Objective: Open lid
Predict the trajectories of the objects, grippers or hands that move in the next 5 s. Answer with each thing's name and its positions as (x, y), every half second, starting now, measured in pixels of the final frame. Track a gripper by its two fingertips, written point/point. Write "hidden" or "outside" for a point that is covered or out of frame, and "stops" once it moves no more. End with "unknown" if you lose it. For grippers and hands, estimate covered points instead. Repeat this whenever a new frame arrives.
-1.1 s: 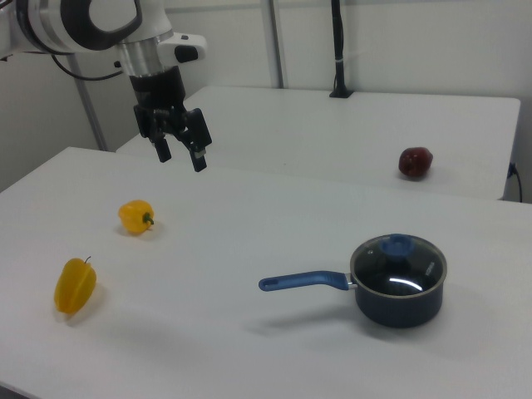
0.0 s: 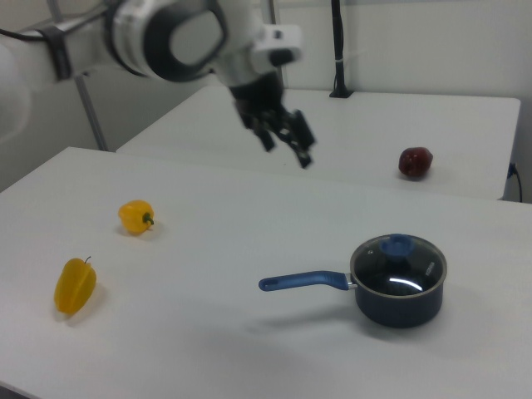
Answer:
glass lid with blue knob: (398, 265) (398, 265) (398, 265) (398, 265) (398, 265) (398, 265) (390, 258) (356, 232) (323, 205) (288, 201) (252, 221)
gripper: (308, 165)/(275, 151) (408, 227)/(374, 206) (427, 251)/(393, 228) (414, 245)/(380, 226) (417, 256)/(382, 238) (414, 259)/(385, 239) (412, 256)/(390, 240) (412, 245)/(391, 232) (376, 200)/(356, 189) (276, 190)/(260, 182) (227, 214)/(213, 208)

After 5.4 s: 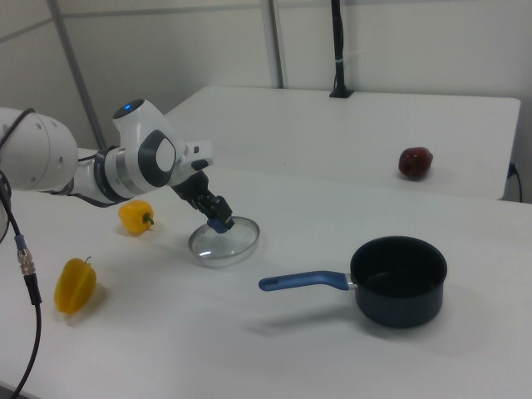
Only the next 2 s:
gripper: (230, 227)/(216, 221) (230, 230)/(215, 223) (232, 225)/(211, 215) (205, 190)/(183, 184) (183, 185)/(147, 179)

